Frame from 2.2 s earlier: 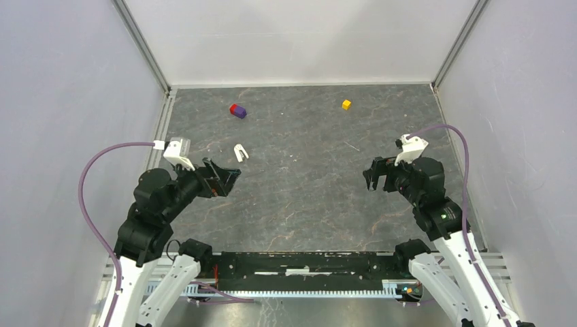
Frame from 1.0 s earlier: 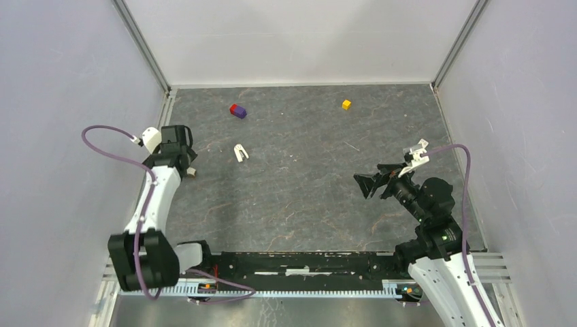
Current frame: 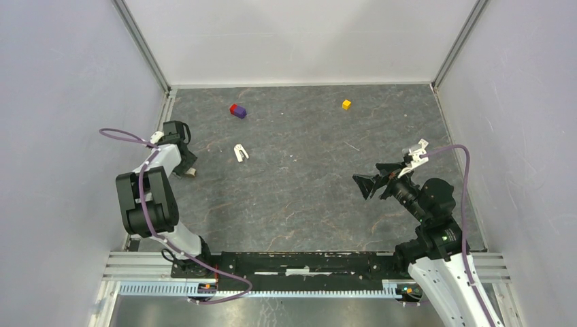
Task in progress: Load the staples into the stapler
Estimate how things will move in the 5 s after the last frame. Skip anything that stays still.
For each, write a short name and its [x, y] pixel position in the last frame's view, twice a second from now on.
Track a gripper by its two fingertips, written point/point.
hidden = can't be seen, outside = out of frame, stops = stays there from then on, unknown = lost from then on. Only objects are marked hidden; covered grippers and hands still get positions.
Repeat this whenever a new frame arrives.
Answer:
beige stapler: [188, 171] [199, 156] [255, 156] [286, 184] [292, 198] [291, 202] [291, 203] [290, 203] [289, 203] [291, 199] [296, 196]
robot's left gripper: [181, 175]/[189, 166] [190, 163]/[194, 159] [259, 154]/[263, 154] [285, 185]/[286, 189] [288, 195]/[289, 200] [289, 199]/[289, 203] [288, 200]/[288, 205] [288, 195]/[289, 207] [293, 194]/[294, 202] [290, 189]/[290, 192] [289, 185]/[290, 188]
robot's right gripper: [354, 174]/[374, 165] [353, 177]/[373, 168] [341, 175]/[355, 161] [323, 193]/[325, 178] [302, 211]/[299, 191] [291, 206]/[290, 196] [293, 211]/[292, 198] [292, 209]/[292, 203] [291, 208]/[290, 203] [297, 202]/[297, 195] [303, 201]/[303, 195]

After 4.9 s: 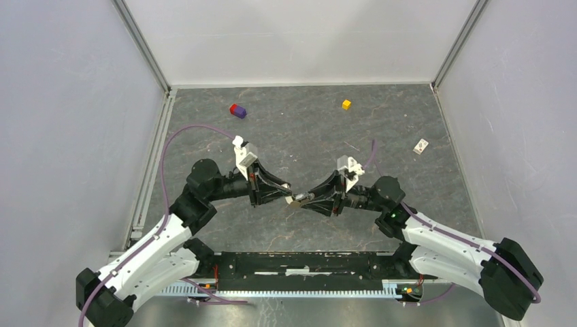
beige stapler: [296, 196] [294, 194] [289, 192] [292, 197] [293, 196] [311, 180] [346, 165] [362, 168] stops
robot's left gripper: [289, 186]/[290, 189] [291, 185]/[292, 187] [286, 185]/[287, 188] [293, 191]/[293, 195] [293, 191]/[293, 195] [277, 165]/[286, 191] [246, 160]/[267, 176] [238, 163]/[261, 176] [235, 164]/[259, 174] [223, 156]/[248, 152] [228, 154]/[250, 151]
robot's right gripper: [301, 201]/[302, 195] [306, 201]/[307, 194] [311, 190]/[320, 176] [299, 209]/[300, 187] [293, 206]/[293, 201] [304, 187]/[307, 182] [354, 171]/[359, 170] [362, 170]/[367, 169] [358, 172]/[369, 170] [358, 165]/[374, 163] [350, 165]/[366, 160]

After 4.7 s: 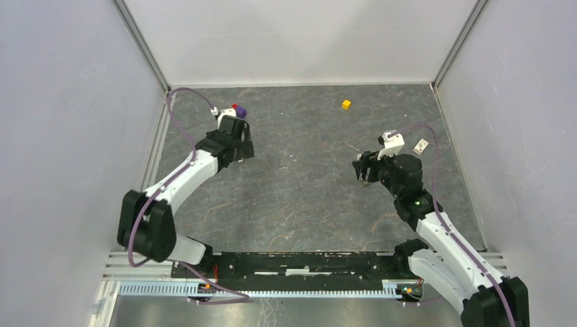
white stapler: [241, 153] [241, 153] [241, 153] [254, 156] [267, 159] [279, 165] [290, 177] [295, 182] [298, 189] stops
robot's left gripper: [223, 155]/[246, 151] [229, 148]/[251, 145] [230, 153]/[249, 150] [238, 155]/[249, 154] [259, 148]/[267, 147] [280, 162]/[285, 161] [290, 174]/[295, 173] [284, 174]/[294, 174] [275, 166]/[281, 188] [286, 175]/[287, 198] [296, 180]/[295, 200]
robot's right gripper: [354, 161]/[370, 157] [349, 166]/[365, 161] [347, 168]/[363, 161] [347, 168]/[362, 162] [333, 176]/[344, 171] [313, 188]/[320, 172] [293, 192]/[298, 173] [293, 186]/[295, 179] [298, 193]/[300, 185] stops

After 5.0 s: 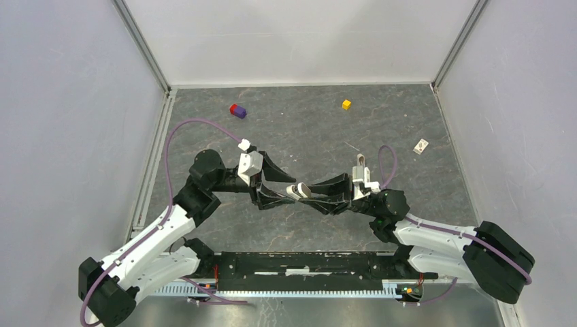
white stapler: [298, 191] [297, 187] [290, 183] [280, 179] [279, 181] [279, 183] [285, 196] [290, 207] [291, 206] [301, 185] hidden
robot's left gripper: [296, 181]/[295, 200] [297, 189]/[297, 195] [285, 176]/[287, 182] [276, 178]/[279, 183] [273, 180]/[276, 184] [272, 176]/[275, 181] [279, 186]/[282, 191] [287, 201]/[288, 206] [288, 200]/[288, 206] [278, 176]/[286, 203] [245, 158]/[266, 178]
robot's right gripper: [299, 197]/[300, 189] [299, 197]/[300, 189] [298, 179]/[304, 165] [285, 172]/[293, 166] [282, 172]/[286, 170] [298, 181]/[300, 180] [303, 189]/[311, 175] [294, 212]/[294, 191] [289, 214]/[288, 203] [290, 194]/[292, 188] [317, 168]/[323, 166]

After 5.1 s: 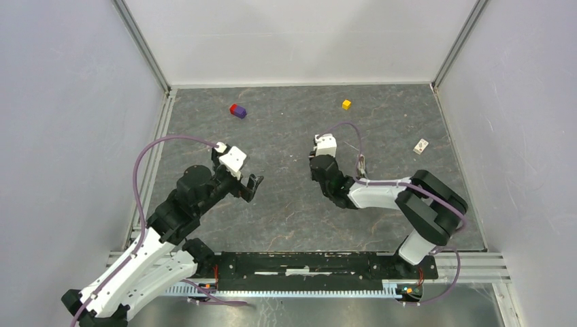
robot's left gripper: [239, 158]/[262, 176] [232, 157]/[256, 172] [226, 156]/[252, 169] [223, 156]/[249, 167] [230, 158]/[255, 171] stops
robot's right gripper: [315, 162]/[321, 161] [318, 168]/[323, 168] [313, 164]/[330, 162] [358, 137]/[376, 138] [412, 151]/[429, 159] [415, 139]/[432, 147] [418, 144]/[432, 152] [419, 143]/[429, 149] [419, 142]/[428, 147] [419, 150]/[426, 153] [412, 163]/[418, 165]

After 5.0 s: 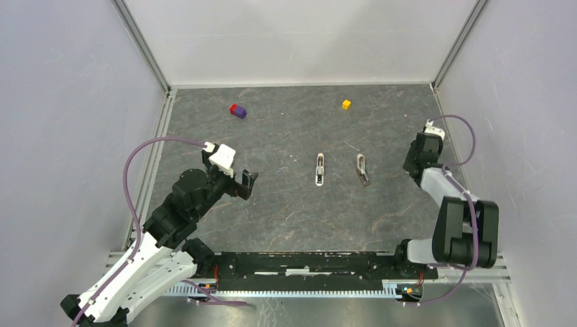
small white staple box: hidden hidden [330, 207] [315, 212] [308, 220] [308, 220] [308, 220] [308, 220] hidden hidden hidden
robot's left gripper: [232, 159]/[257, 172] [232, 160]/[257, 173] [239, 169]/[263, 175] [251, 195]/[272, 194] [263, 200]/[280, 199] [279, 202]/[290, 206] [287, 193]/[291, 215] [299, 210]/[297, 231] [307, 209]/[305, 229] [311, 212]/[309, 229] [312, 214]/[310, 228]
robot's right gripper: [410, 164]/[416, 166] [370, 184]/[377, 183] [335, 207]/[340, 203] [311, 214]/[313, 206] [306, 220]/[308, 207] [320, 211]/[324, 207] [323, 214]/[326, 213] [319, 216]/[323, 215] [318, 215]/[321, 214] [329, 215]/[333, 214] [333, 214]/[338, 214]

